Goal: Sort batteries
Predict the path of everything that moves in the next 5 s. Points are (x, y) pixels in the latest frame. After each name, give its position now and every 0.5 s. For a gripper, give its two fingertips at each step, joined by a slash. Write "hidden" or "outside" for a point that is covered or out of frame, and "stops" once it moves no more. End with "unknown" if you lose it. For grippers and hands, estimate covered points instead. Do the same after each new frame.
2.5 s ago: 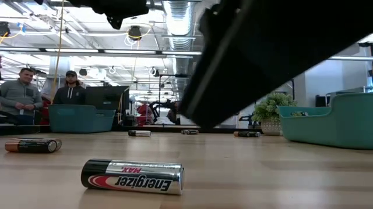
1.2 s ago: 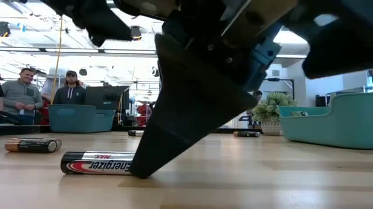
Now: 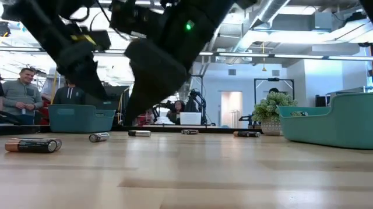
silver Energizer battery: (99, 137) (99, 137) (73, 137) (42, 137) (20, 139) (17, 139) (22, 139) (38, 133) (72, 113) (97, 92) (106, 79)
robot's left gripper: (105, 99)/(106, 99) (104, 128)/(108, 127) (93, 144)/(99, 144) (98, 116)/(94, 115) (46, 118)/(19, 120) (22, 147)/outside (21, 150)/(13, 152) (35, 141)/(31, 143) (65, 117)/(63, 117) (101, 92)/(102, 93) (103, 82)/(104, 82)
robot's right gripper: (126, 120)/(134, 113) (151, 57)/(156, 54) (154, 57)/(158, 53) (154, 56)/(158, 52) (155, 54)/(157, 51) (155, 55)/(158, 51) (155, 55)/(158, 51) (154, 54)/(156, 50) (154, 54)/(156, 50) (159, 39)/(161, 36) outside

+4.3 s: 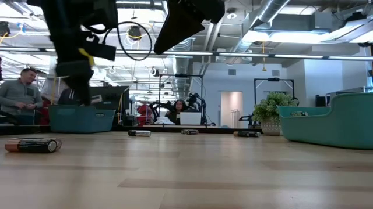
silver Energizer battery: (91, 100) (106, 79) hidden hidden hidden hidden hidden hidden hidden hidden hidden
robot's left gripper: (88, 103)/(87, 104) (107, 80)/(108, 80) (102, 89)/(104, 89) (97, 97)/(100, 99) (104, 95)/(111, 98) (146, 78)/(151, 77) (163, 58)/(166, 55) (162, 59)/(164, 55) (159, 62)/(161, 58) stops
robot's right gripper: (156, 54)/(157, 49) (182, 9)/(183, 9) outside outside outside outside outside outside outside outside outside

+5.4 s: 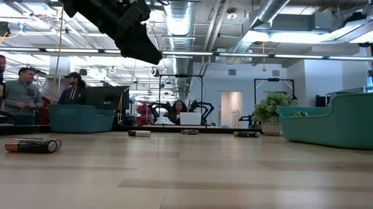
robot's left gripper: (158, 63)/(161, 59) (158, 63)/(161, 59) (159, 63)/(161, 59) (159, 62)/(161, 59) (159, 62)/(162, 59) (159, 62)/(162, 59) (158, 63)/(161, 60) (159, 62)/(161, 59) (157, 75)/(156, 71) (157, 71)/(156, 67) (142, 63)/(137, 56)
robot's right gripper: outside outside outside outside outside outside outside outside outside outside (284, 93)/(282, 93)

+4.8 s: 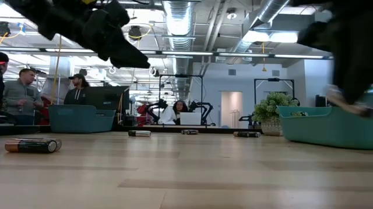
silver and black battery: (349, 103) (223, 77) (162, 49) (139, 20) (138, 18) (138, 16) (139, 18) (139, 19) (139, 19) (139, 19) (141, 30)
robot's left gripper: (150, 66)/(148, 61) (136, 62)/(129, 56) (130, 53)/(121, 46) (132, 42)/(126, 35) (135, 37)/(130, 29) (144, 34)/(139, 25) (144, 26)/(137, 16) (151, 29)/(148, 23) (151, 26)/(149, 24) (150, 26)/(149, 24) (151, 34)/(151, 32)
robot's right gripper: (343, 106)/(338, 106) (210, 78)/(209, 78) (148, 40)/(149, 40) (135, 15)/(137, 16) (134, 11)/(135, 12) (134, 11)/(136, 13) (135, 12)/(136, 14) (135, 13)/(137, 15) (135, 13)/(136, 14) (133, 10)/(137, 14) (143, 3)/(152, 14)

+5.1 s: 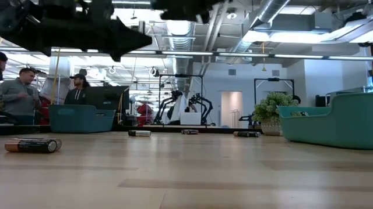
silver and black battery: (142, 33) (129, 62) (116, 85) hidden hidden hidden hidden hidden hidden hidden hidden
robot's left gripper: (152, 41)/(152, 39) (130, 75)/(132, 74) (106, 96)/(108, 96) (102, 103)/(115, 102) (150, 63)/(157, 58) (162, 38)/(165, 28) (161, 38)/(164, 27) (161, 39)/(164, 30) (160, 42)/(164, 33) stops
robot's right gripper: (153, 8)/(161, 17) (201, 28)/(206, 36) (218, 34)/(220, 41) (218, 35)/(219, 40) (292, 33)/(283, 43) outside outside outside outside outside outside

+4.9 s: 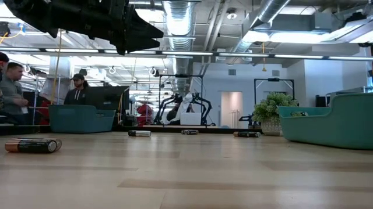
black-ended battery: hidden hidden hidden hidden hidden hidden hidden hidden (182, 12) (178, 13) (172, 14)
robot's left gripper: (160, 44)/(163, 35) (160, 43)/(163, 35) (160, 43)/(163, 35) (160, 43)/(163, 36) (160, 44)/(163, 36) (160, 44)/(163, 36) (160, 44)/(163, 36) (161, 43)/(163, 34) (163, 35)/(160, 22) (166, 27)/(160, 13) (173, 30)/(171, 18)
robot's right gripper: outside outside outside outside outside outside outside outside (194, 8)/(194, 8) (169, 4)/(170, 4) (162, 13)/(163, 13)

